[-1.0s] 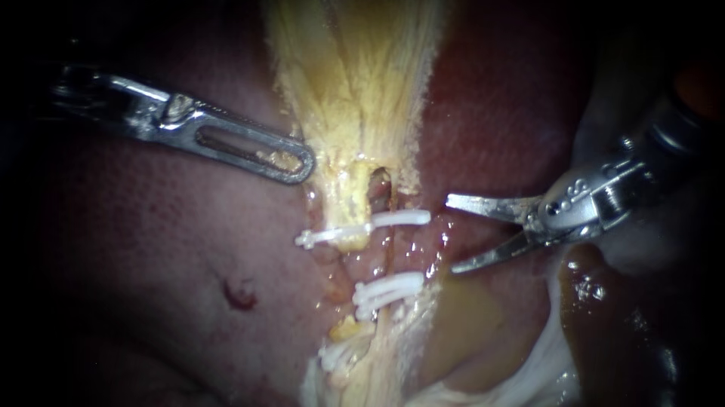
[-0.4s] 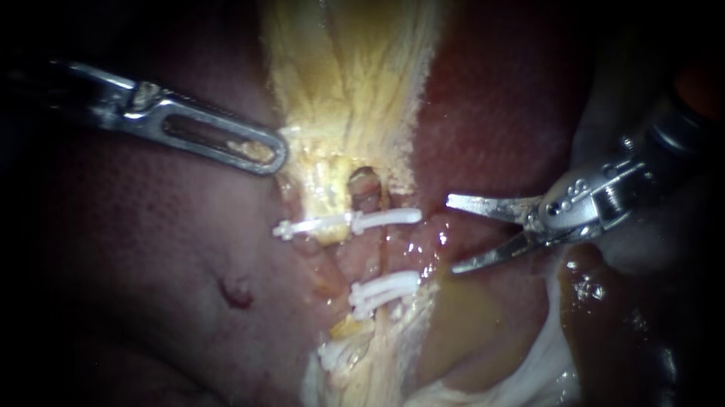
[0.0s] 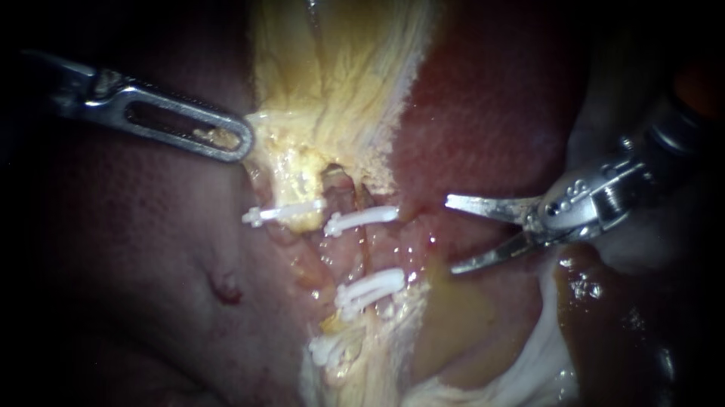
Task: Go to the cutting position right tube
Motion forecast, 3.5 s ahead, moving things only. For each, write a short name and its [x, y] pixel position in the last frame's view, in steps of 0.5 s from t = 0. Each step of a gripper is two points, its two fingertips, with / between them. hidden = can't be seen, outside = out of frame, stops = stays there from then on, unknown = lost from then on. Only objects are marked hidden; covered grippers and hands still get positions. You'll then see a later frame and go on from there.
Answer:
thin tube with white clips: [366, 248] [366, 248] [366, 248] [365, 248] [365, 248] [361, 251] [353, 256] [350, 259]
right gripper: [446, 200]/[450, 271] [408, 215]/[403, 283] [373, 227]/[365, 285] [355, 234]/[349, 289] [336, 241]/[334, 294] [327, 250]/[331, 305] [309, 263]/[323, 321] [302, 269]/[321, 328]

